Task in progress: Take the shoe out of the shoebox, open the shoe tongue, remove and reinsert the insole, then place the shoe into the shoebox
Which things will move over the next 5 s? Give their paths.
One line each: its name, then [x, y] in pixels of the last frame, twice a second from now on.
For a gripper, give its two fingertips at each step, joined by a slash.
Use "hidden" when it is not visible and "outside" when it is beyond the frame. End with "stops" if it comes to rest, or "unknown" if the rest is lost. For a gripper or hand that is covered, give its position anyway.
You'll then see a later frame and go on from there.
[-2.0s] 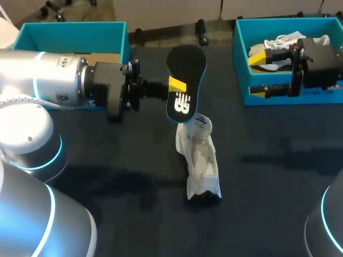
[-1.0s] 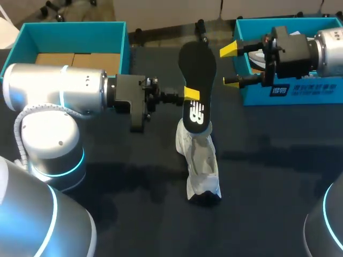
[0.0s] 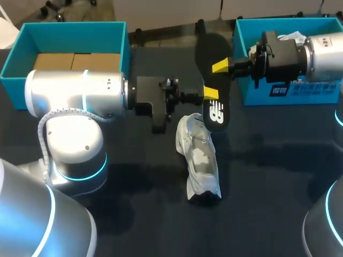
black and blue insole: [214, 80] [216, 86] [215, 97] [214, 103] [212, 104] [210, 104] [210, 103] [211, 102] stops
robot's left gripper: [218, 96]/[217, 96] [213, 91]/[207, 101] [206, 79]/[190, 97] [209, 77]/[189, 95] [215, 68]/[189, 87] [222, 67]/[189, 82] [224, 68]/[189, 80] [220, 72]/[186, 82] [231, 70]/[197, 78] stops
robot's right gripper: [212, 71]/[213, 72] [214, 78]/[214, 79] [212, 89]/[212, 90] [211, 95]/[211, 96] [209, 96]/[209, 97] [206, 96]/[206, 97] [207, 95]/[207, 96] [207, 96]/[207, 98] [205, 94]/[205, 95] stops

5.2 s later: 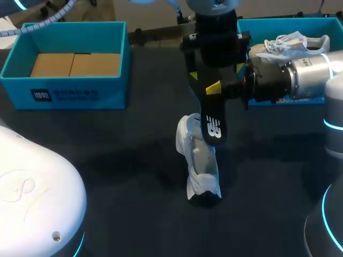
black and blue insole: [211, 100] [214, 100] [217, 100] [219, 96] [221, 92] [223, 86] [223, 79] [219, 77] [211, 79] [204, 79] [203, 82]
robot's left gripper: [234, 69]/[199, 76] [232, 62]/[197, 73] [222, 54]/[190, 73] [214, 47]/[186, 72] [206, 49]/[184, 77] [198, 44]/[183, 75] [197, 44]/[186, 74] [194, 44]/[187, 75] [197, 51]/[195, 72] [204, 55]/[203, 67] [205, 61]/[205, 63]
robot's right gripper: [206, 93]/[206, 94] [210, 92]/[210, 93] [214, 91]/[214, 92] [216, 90]/[216, 91] [219, 86]/[219, 87] [221, 74]/[221, 75] [220, 65]/[220, 66] [216, 67]/[216, 69] [207, 68]/[207, 70] [200, 68]/[200, 70] [200, 69]/[200, 71]

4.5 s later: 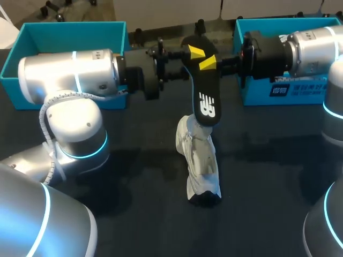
black and blue insole: [204, 79] [203, 82] [202, 86] [201, 90] [200, 92] [197, 99] [194, 106] [193, 108] [191, 109] [194, 114] [196, 117]
robot's left gripper: [204, 55]/[203, 67] [205, 61]/[205, 63] [204, 68]/[204, 70] [204, 72]/[204, 74] [202, 73]/[202, 75] [198, 78]/[197, 80] [198, 91]/[198, 93] [198, 91]/[198, 94] [197, 97]/[197, 100] [195, 111]/[194, 113] [195, 119]/[195, 122]
robot's right gripper: [200, 68]/[200, 70] [200, 69]/[200, 71] [211, 70]/[214, 87] [223, 80]/[233, 90] [224, 76]/[237, 87] [231, 90]/[241, 90] [240, 100]/[243, 96] [239, 99]/[241, 96] [242, 104]/[244, 93] [249, 114]/[247, 95] [250, 117]/[247, 97]

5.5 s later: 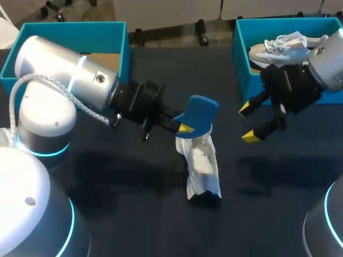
black and blue insole: [197, 118] [198, 125] [199, 133] [201, 138] [201, 141] [200, 144] [200, 146] [201, 147] [204, 149] stops
robot's left gripper: [194, 128]/[193, 130] [195, 136]/[194, 138] [196, 142]/[196, 144] [200, 146]/[200, 148] [199, 149]/[199, 151] [199, 149]/[199, 151] [199, 152]/[199, 154] [201, 154]/[200, 156] [203, 154]/[203, 156] stops
robot's right gripper: [245, 140]/[242, 117] [236, 150]/[231, 126] [236, 156]/[230, 131] [230, 160]/[223, 135] [225, 165]/[219, 139] [227, 165]/[220, 139] [228, 171]/[221, 144] stops

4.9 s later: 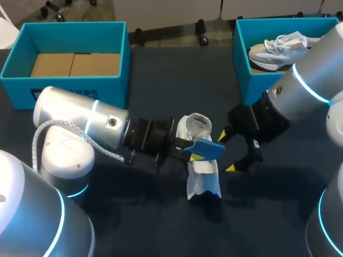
black and blue insole: [205, 150] [206, 153] [207, 156] [212, 158] [213, 160] [213, 159] [213, 158] [210, 157] [207, 155] [205, 160] [206, 156]
robot's left gripper: [204, 155]/[203, 157] [205, 154]/[204, 156] [208, 157]/[208, 159] [214, 158]/[214, 160] [212, 157]/[212, 159] [212, 156]/[212, 158] [212, 155]/[212, 157] [210, 155]/[210, 157] [214, 151]/[212, 159] [209, 160]/[208, 162] [208, 155]/[208, 157]

